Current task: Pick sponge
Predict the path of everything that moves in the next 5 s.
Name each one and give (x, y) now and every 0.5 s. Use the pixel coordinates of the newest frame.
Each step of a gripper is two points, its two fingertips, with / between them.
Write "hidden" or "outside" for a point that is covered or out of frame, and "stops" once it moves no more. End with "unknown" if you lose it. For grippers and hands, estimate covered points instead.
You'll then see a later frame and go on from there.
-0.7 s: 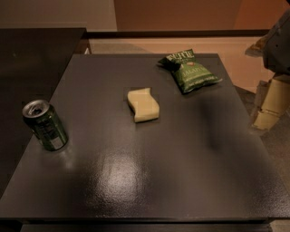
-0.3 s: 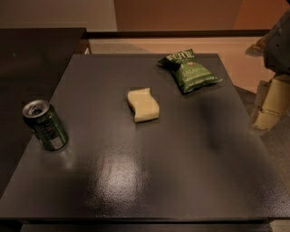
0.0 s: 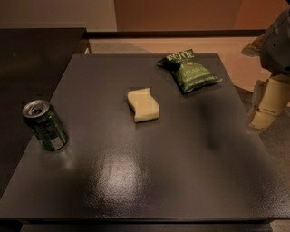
yellow sponge: (143, 105) (143, 105) (143, 105) (143, 105) (143, 105) (143, 105) (143, 105) (143, 105) (143, 105) (141, 102) (139, 97)
robot gripper: (252, 131)/(243, 53) (234, 131)/(226, 56) (217, 130)/(210, 59) (199, 127)/(194, 62) (182, 125)/(178, 65) (170, 127)/(167, 70) (157, 128)/(155, 75) (155, 126)/(152, 78) (152, 121)/(149, 85) (150, 115)/(148, 92) (149, 108)/(147, 89)

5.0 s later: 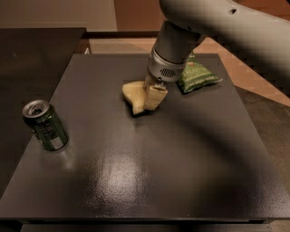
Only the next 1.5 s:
yellow sponge: (139, 97) (134, 87) (129, 78) (119, 69)
robot gripper: (149, 108)/(147, 89) (145, 100)/(143, 81) (140, 92)/(139, 72) (133, 84)/(131, 63)

